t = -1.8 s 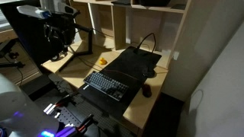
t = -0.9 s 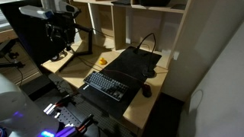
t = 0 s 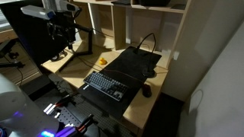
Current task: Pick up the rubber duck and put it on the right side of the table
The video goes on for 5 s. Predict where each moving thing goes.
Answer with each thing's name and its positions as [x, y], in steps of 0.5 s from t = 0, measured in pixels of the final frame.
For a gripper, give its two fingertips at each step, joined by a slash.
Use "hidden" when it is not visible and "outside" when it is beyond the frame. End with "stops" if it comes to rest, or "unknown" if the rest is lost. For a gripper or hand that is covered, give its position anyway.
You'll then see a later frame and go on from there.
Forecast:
gripper: [71, 49]/[59, 45] [70, 48]/[58, 43] [70, 48]/[58, 43] [70, 48]/[58, 43] [70, 48]/[58, 43] [71, 45]/[62, 39] [76, 40]/[68, 33] [83, 30]/[76, 23] [88, 32]/[81, 24] [98, 40]/[94, 33] [98, 44]/[93, 38]

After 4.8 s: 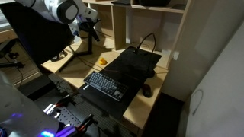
gripper: [99, 40]/[94, 33] [98, 51]/[91, 46] [99, 50]/[92, 45] [101, 49]/[92, 47] [101, 53]/[92, 51] [105, 60]/[94, 58] [105, 59]/[93, 56] [105, 59]/[93, 56] [104, 59]/[93, 57] [100, 57]/[89, 56] [99, 56]/[89, 54]

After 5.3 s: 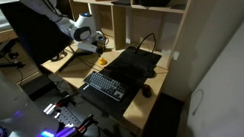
yellow rubber duck: [103, 61] [103, 61] [103, 61] [103, 61] [103, 61] [104, 60] [105, 58] [110, 56] [111, 59] [128, 64] [130, 70]
gripper: [100, 56]/[90, 54] [102, 61]/[93, 59] [102, 61]/[94, 59] [103, 60]/[95, 59] [105, 61]/[97, 60] [103, 61]/[99, 60] [104, 59]/[103, 59] [111, 56]/[109, 55] [110, 59]/[108, 57] [128, 66]/[127, 64] [130, 70]/[129, 68]

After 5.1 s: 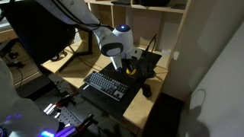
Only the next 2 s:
yellow rubber duck: [131, 70] [133, 77] [137, 78] [135, 78] [134, 78]
gripper: [130, 71]/[129, 69] [132, 77]/[132, 75] [136, 79]/[135, 77] [134, 79]/[134, 77] [132, 79]/[132, 77]

